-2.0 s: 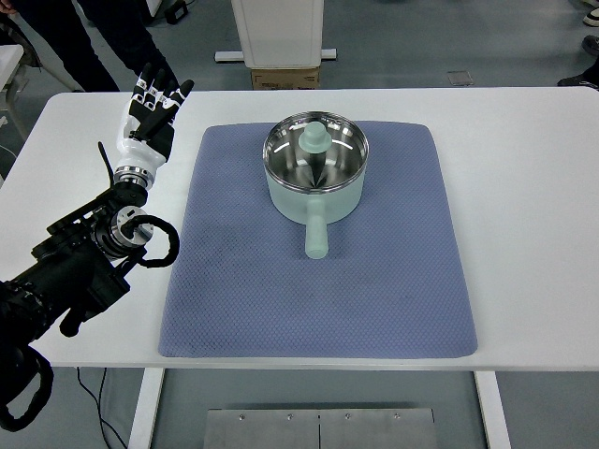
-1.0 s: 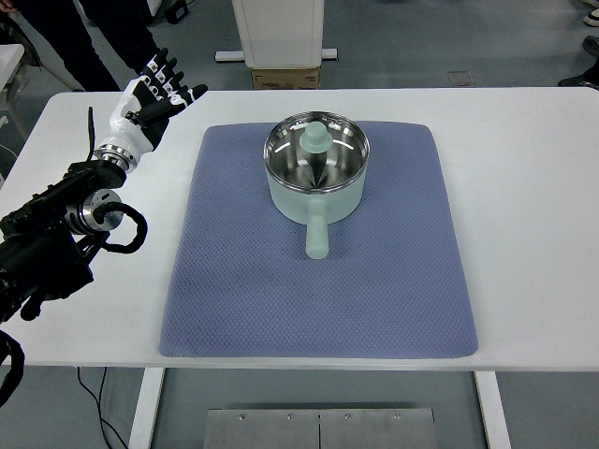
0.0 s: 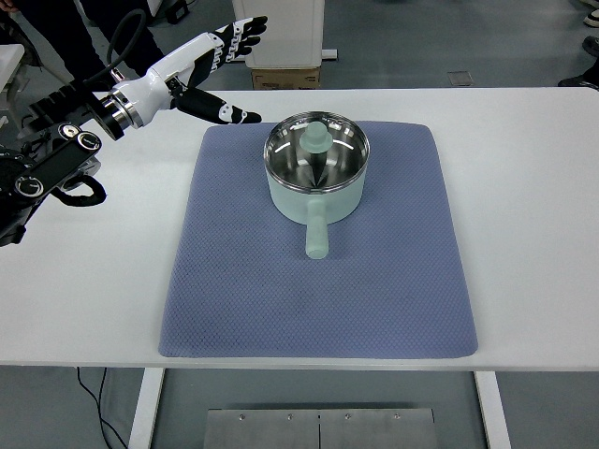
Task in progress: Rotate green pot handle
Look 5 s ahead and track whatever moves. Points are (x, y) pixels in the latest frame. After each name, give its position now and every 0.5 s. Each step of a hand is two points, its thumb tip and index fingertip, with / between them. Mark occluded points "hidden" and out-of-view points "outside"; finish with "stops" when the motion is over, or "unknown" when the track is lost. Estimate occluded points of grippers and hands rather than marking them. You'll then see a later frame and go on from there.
black and white robot hand: (259, 119)/(266, 19) (244, 142)/(292, 52) (266, 143)/(330, 52) (277, 193)/(367, 131) (294, 240)/(397, 205) (289, 268)/(389, 253) (277, 282)/(372, 277) (272, 289)/(363, 287) (266, 281)/(355, 283) (258, 272)/(347, 274) (242, 264)/(329, 266)

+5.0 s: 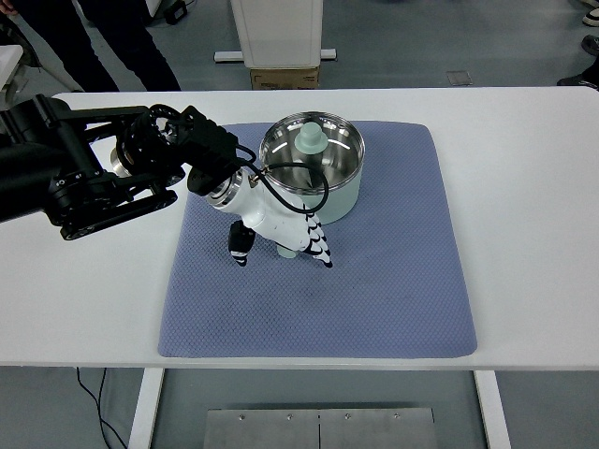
green pot with glass lid: (310, 173) (302, 173) (298, 172) (292, 169) (287, 165) (285, 164) stops
black and white robot hand: (243, 265)/(330, 267) (219, 258)/(305, 259) (202, 256)/(288, 256) (179, 244)/(263, 239) (167, 231)/(250, 222) (161, 228)/(244, 217) (156, 222)/(239, 210) (153, 213)/(236, 197) (182, 157)/(266, 113) (195, 75)/(250, 4) (205, 42)/(200, 0)

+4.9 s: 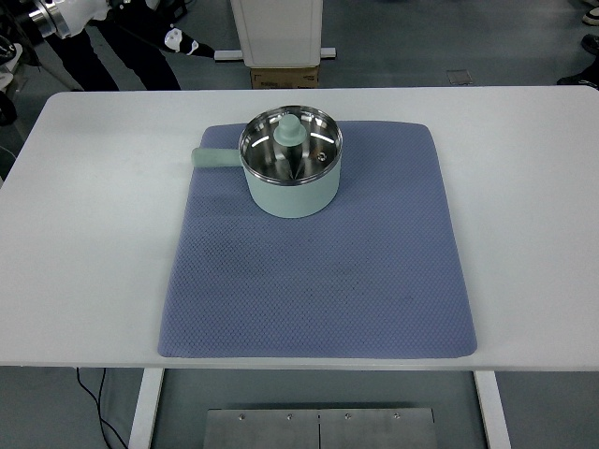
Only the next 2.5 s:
black and white robot hand: (212, 53)/(220, 0) (177, 1)/(129, 0) (195, 46)/(142, 17) (213, 79)/(166, 52) (200, 88)/(155, 63) (184, 89)/(140, 65)

